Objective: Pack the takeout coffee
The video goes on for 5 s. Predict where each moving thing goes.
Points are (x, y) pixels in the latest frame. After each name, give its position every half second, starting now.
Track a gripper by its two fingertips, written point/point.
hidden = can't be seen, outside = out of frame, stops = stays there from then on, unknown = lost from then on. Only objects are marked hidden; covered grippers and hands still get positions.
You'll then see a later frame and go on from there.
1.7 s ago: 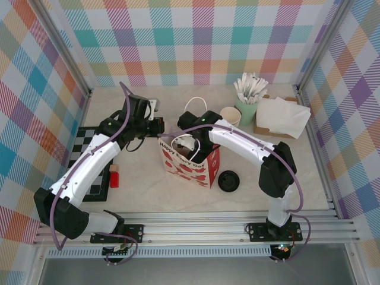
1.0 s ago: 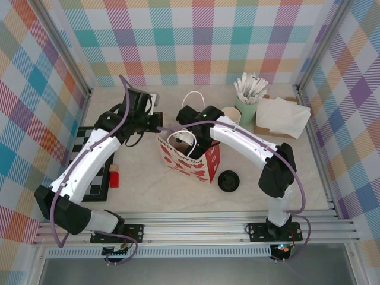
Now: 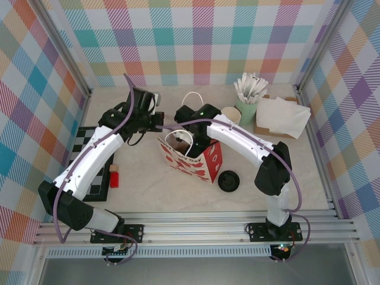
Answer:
robot's right gripper: (193, 164)/(206, 147) (191, 161)/(205, 144) (190, 159)/(206, 143) (192, 160)/(207, 144) (193, 162)/(208, 145) (194, 162)/(208, 145) (195, 158)/(210, 140) (193, 152)/(208, 133) (187, 151)/(201, 134) (187, 146)/(201, 128) (193, 128)/(211, 109)

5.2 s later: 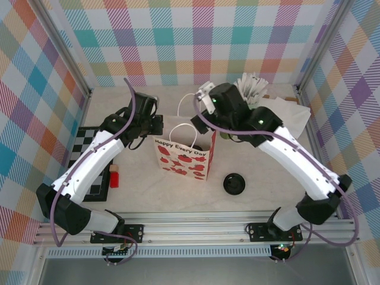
white wrapped straw: (250, 90) (250, 90) (250, 90) (250, 90) (250, 90) (250, 90) (250, 92) (239, 105) (214, 119) (202, 124) (202, 123)
robot's left gripper: (157, 123)/(158, 123) (139, 118)/(161, 115) (123, 118)/(144, 108) (122, 118)/(143, 107) (123, 119)/(145, 108) (124, 119)/(145, 108) (129, 115)/(150, 105) (139, 110)/(158, 105) (142, 114)/(160, 112) (144, 118)/(159, 115) (149, 122)/(158, 119)
robot's right gripper: (197, 116)/(219, 99) (246, 93)/(269, 95) (246, 93)/(257, 93) (248, 94)/(257, 95) (247, 96)/(254, 96) (250, 98)/(251, 98) (256, 92)/(256, 92) (265, 107)/(265, 107) (233, 123)/(233, 123) (205, 116)/(205, 116) (219, 121)/(219, 121)

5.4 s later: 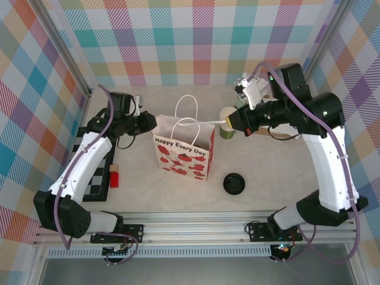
white wrapped straw: (202, 123) (224, 117) (224, 110) (214, 118) (196, 125) (177, 126) (173, 131) hidden hidden hidden hidden
robot's right gripper: (227, 120)/(228, 120) (244, 115)/(244, 115) (241, 114)/(241, 113) (240, 127)/(240, 126) (214, 117)/(214, 117) (190, 117)/(190, 117) (180, 118)/(187, 117) (188, 113)/(201, 109) (186, 124)/(201, 119) (185, 132)/(185, 131) (177, 147)/(177, 146)

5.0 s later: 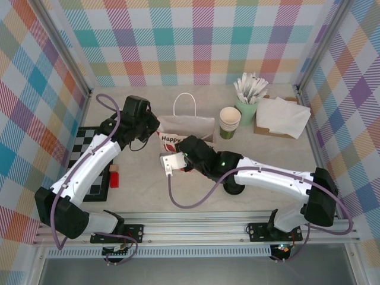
white paper napkin: (285, 117) (285, 117) (285, 117) (285, 117) (285, 117) (285, 117) (285, 117) (285, 117) (285, 117) (284, 116) (276, 97)
robot's left gripper: (156, 125)/(156, 125) (156, 125)/(156, 125) (157, 125)/(157, 125) (156, 124)/(156, 124) (152, 127)/(159, 121) (141, 121)/(160, 111) (139, 119)/(158, 110) (129, 119)/(148, 108) (127, 118)/(147, 106) (126, 117)/(146, 105) (126, 91)/(147, 86)
robot's right gripper: (177, 147)/(177, 146) (182, 156)/(181, 155) (189, 161)/(187, 155) (193, 164)/(195, 146) (207, 118)/(227, 98) (275, 99)/(296, 110) (290, 120)/(305, 136) (289, 126)/(296, 142) (291, 130)/(294, 136) (298, 126)/(298, 126) (298, 92)/(299, 93)

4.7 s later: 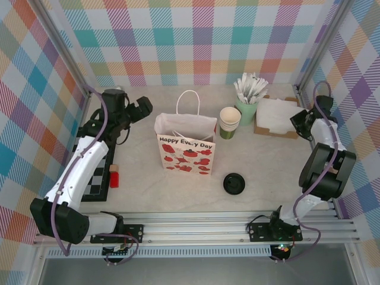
white paper napkin: (283, 116) (271, 85) (241, 82) (220, 81) (207, 81) (193, 88) (187, 98) (187, 118) (184, 123) (182, 128) (184, 133)
robot's left gripper: (126, 114)/(146, 104) (137, 68)/(156, 70) (188, 68)/(201, 92) (213, 58)/(224, 83) (215, 65)/(215, 65) (188, 75)/(188, 75) (184, 82)/(184, 82) (194, 102)/(194, 102) (184, 114)/(184, 114) (184, 123)/(184, 123) (187, 133)/(187, 133)
robot's right gripper: (295, 123)/(295, 124) (285, 66)/(285, 66) (251, 53)/(251, 53) (223, 62)/(223, 62) (219, 58)/(235, 63) (252, 65)/(274, 75) (245, 78)/(266, 89) (236, 91)/(256, 100) (229, 99)/(248, 106) (215, 114)/(230, 121) (209, 122)/(222, 129)

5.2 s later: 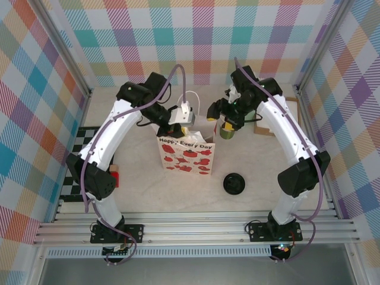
robot's left gripper: (188, 135)/(188, 135) (190, 136)/(189, 143) (192, 131)/(190, 138) (189, 131)/(189, 132) (191, 131)/(190, 132) (166, 104)/(176, 127) (143, 117)/(162, 117) (149, 123)/(157, 122) (158, 126)/(159, 126) stops
robot's right gripper: (209, 120)/(222, 127) (210, 120)/(223, 127) (210, 121)/(223, 127) (206, 127)/(216, 119) (194, 131)/(196, 127) (191, 134)/(191, 134) (186, 135)/(186, 135) (183, 123)/(184, 123) (178, 133)/(178, 132) (175, 141)/(175, 140) (183, 133)/(183, 133)

